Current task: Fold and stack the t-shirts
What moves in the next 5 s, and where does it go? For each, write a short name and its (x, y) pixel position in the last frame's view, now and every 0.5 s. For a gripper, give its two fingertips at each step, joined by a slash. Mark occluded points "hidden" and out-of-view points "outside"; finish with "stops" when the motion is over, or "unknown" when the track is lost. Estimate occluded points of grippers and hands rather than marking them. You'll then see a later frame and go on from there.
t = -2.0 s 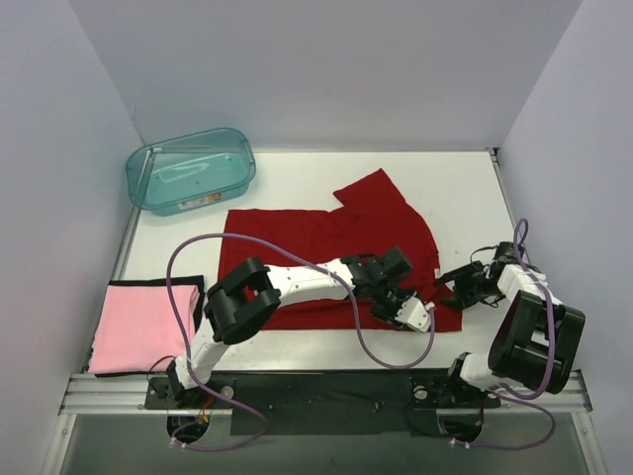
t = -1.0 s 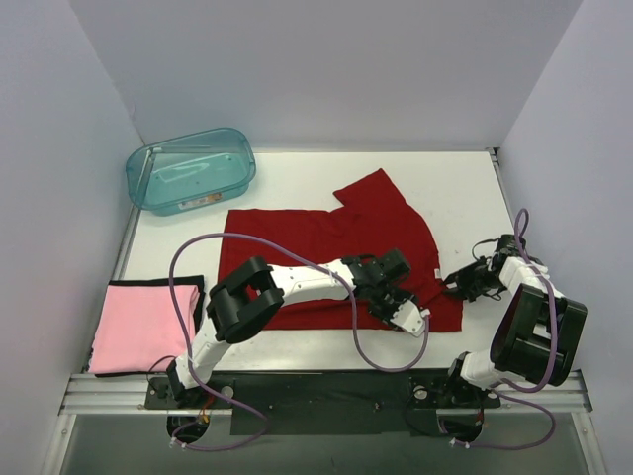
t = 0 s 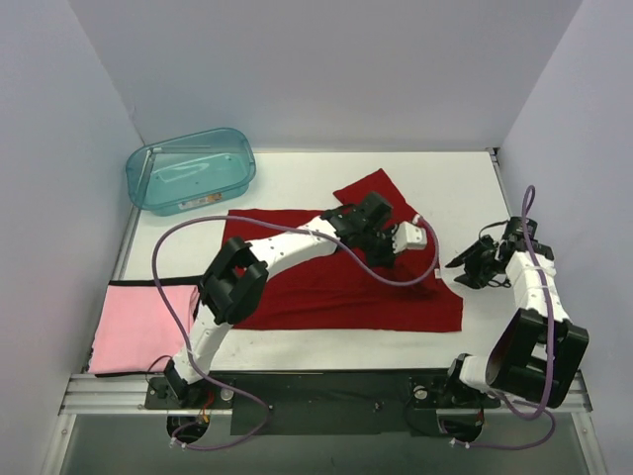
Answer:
robot's left gripper: (394, 268)/(394, 268) (376, 264)/(376, 264) (370, 258)/(370, 258) (351, 249)/(358, 254) (291, 263)/(292, 275) (238, 321)/(236, 336) (245, 336)/(245, 336) (242, 294)/(240, 319) (226, 221)/(238, 233) (225, 217)/(236, 229) (225, 210)/(236, 223)
robot's right gripper: (447, 267)/(455, 278) (413, 288)/(416, 290) (410, 280)/(413, 281) (412, 246)/(415, 247) (441, 299)/(456, 313) (454, 320)/(457, 325) (468, 324)/(469, 328) (481, 278)/(492, 295) (406, 161)/(430, 170) (381, 172)/(397, 182) (376, 177)/(379, 178)

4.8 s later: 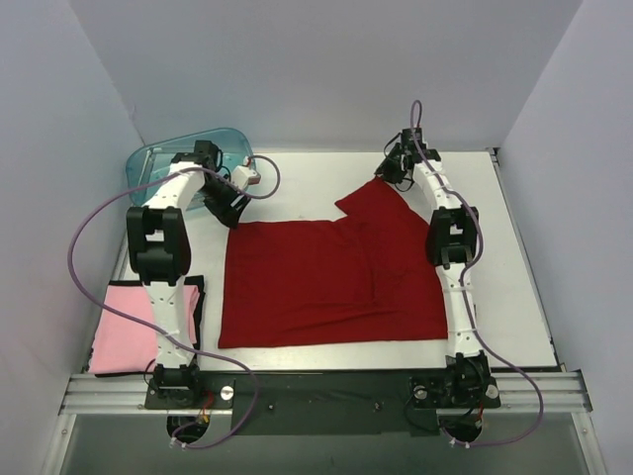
red t-shirt: (346, 276) (346, 276) (346, 276) (346, 275) (346, 279) (344, 286) (345, 295) (344, 287) (342, 281) (344, 292) (347, 297)
robot's left gripper: (226, 216)/(236, 228) (227, 206)/(237, 220) (228, 210)/(238, 223) (239, 215)/(247, 229) (243, 232)/(243, 232) (233, 222)/(233, 222) (234, 258)/(234, 258) (234, 242)/(234, 242) (236, 216)/(236, 216) (238, 251)/(238, 251) (231, 278)/(231, 278)
robot's right gripper: (376, 174)/(381, 178) (374, 174)/(382, 180) (380, 181)/(382, 183) (378, 184)/(380, 185) (382, 173)/(385, 174) (418, 196)/(420, 197) (435, 279)/(438, 280) (443, 260)/(446, 261) (465, 207)/(468, 208) (446, 291)/(449, 293) (454, 296)/(456, 298)

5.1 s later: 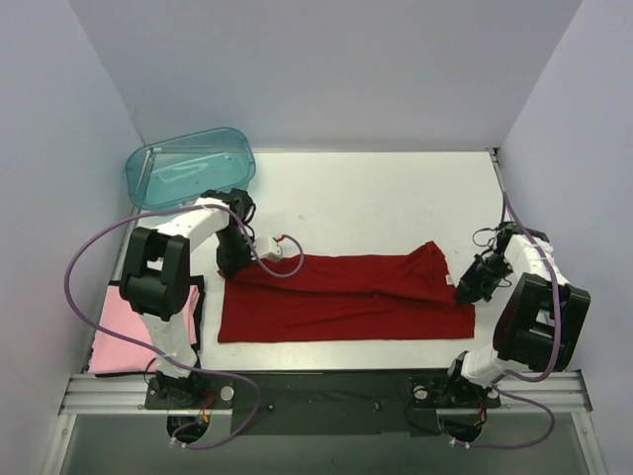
robot's left gripper: (231, 278)/(231, 278) (234, 252)/(235, 266) (234, 236)/(239, 250) (240, 243)/(243, 254) (239, 259)/(239, 259) (235, 261)/(235, 261) (234, 258)/(235, 259) (235, 257)/(235, 259) (235, 257)/(236, 258) (243, 238)/(245, 244) (263, 223)/(266, 229)
robot's right gripper: (452, 301)/(455, 303) (453, 282)/(469, 293) (426, 230)/(439, 234) (431, 244)/(439, 245) (447, 247)/(450, 247) (445, 251)/(455, 256) (438, 266)/(441, 268) (404, 281)/(415, 281) (377, 282)/(391, 278) (439, 244)/(456, 253) (433, 246)/(435, 248)

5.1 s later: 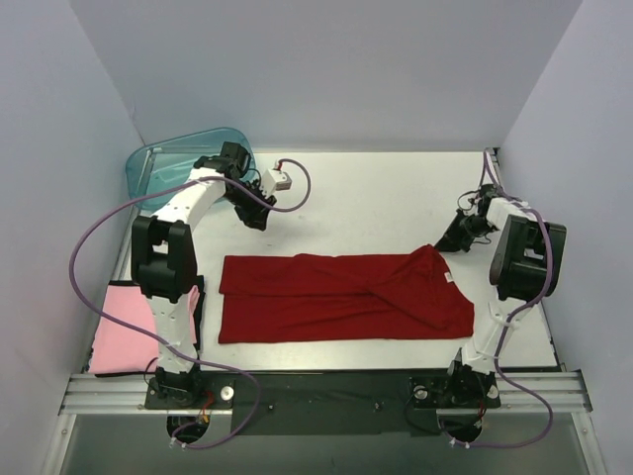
robot's left gripper: (263, 223)/(266, 229) (272, 222)/(275, 228) (289, 225)/(292, 230) (272, 222)/(275, 228) (241, 232)/(246, 243) (242, 244)/(246, 256) (243, 246)/(245, 256) (243, 258)/(243, 258) stops
robot's right gripper: (432, 249)/(435, 250) (395, 269)/(398, 269) (378, 282)/(389, 283) (407, 255)/(427, 255) (395, 265)/(406, 263) (403, 265)/(414, 264) (401, 274)/(404, 274) (423, 267)/(426, 267) (386, 274)/(406, 266) (395, 270)/(401, 268) (435, 249)/(438, 249)

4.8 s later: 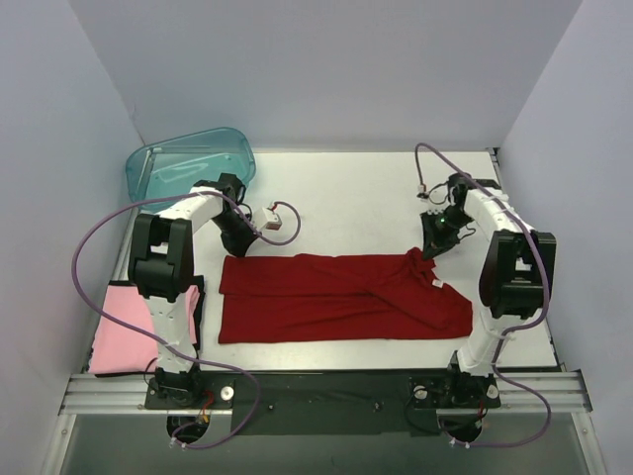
red t-shirt: (344, 298) (351, 295) (365, 288) (365, 288) (365, 288) (365, 288) (364, 279) (352, 271) (349, 264) stops
robot's left gripper: (243, 259)/(243, 259) (240, 257)/(240, 257) (242, 255)/(242, 255) (248, 243)/(252, 249) (287, 241)/(290, 248) (258, 231)/(268, 241) (258, 263)/(258, 263) (258, 310)/(258, 310) (262, 307)/(264, 315) (272, 314)/(273, 323) (275, 311)/(277, 319)
robot's right gripper: (422, 259)/(424, 259) (452, 246)/(455, 246) (458, 235)/(469, 234) (474, 232)/(494, 236) (456, 285)/(473, 298) (455, 287)/(467, 298) (458, 267)/(461, 269) (424, 209)/(426, 211) (385, 169)/(393, 180) (415, 180)/(426, 193) (392, 211)/(394, 214)

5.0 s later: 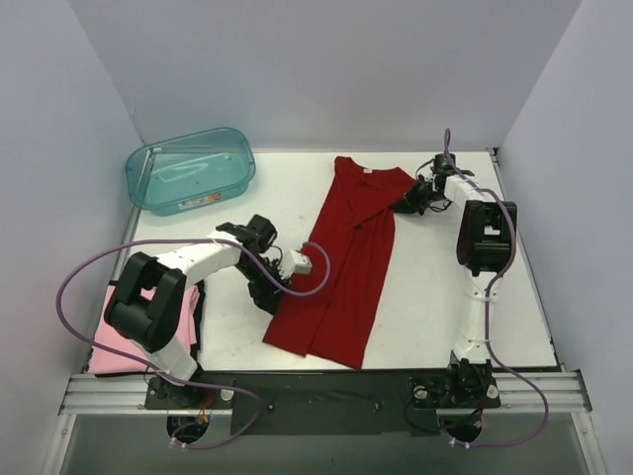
red t-shirt: (348, 258) (353, 244) (354, 240) (357, 240) (357, 240) (359, 242) (361, 245) (361, 245) (359, 252) (358, 259) (357, 261)
robot's left gripper: (274, 305)/(277, 313) (274, 283)/(278, 291) (293, 292)/(286, 313) (311, 302)/(296, 326) (308, 313)/(300, 325) (306, 321)/(306, 321) (308, 324)/(308, 324) (306, 325)/(306, 325) (307, 329)/(307, 329) (312, 346)/(305, 358) (317, 341)/(297, 365)
robot's right gripper: (392, 209)/(393, 211) (407, 178)/(416, 189) (339, 164)/(354, 165) (354, 188)/(364, 186) (357, 184)/(361, 183) (377, 192)/(380, 192) (392, 212)/(400, 215) (414, 218)/(422, 223) (395, 236)/(409, 240) (392, 338)/(410, 342) (391, 357)/(405, 362)

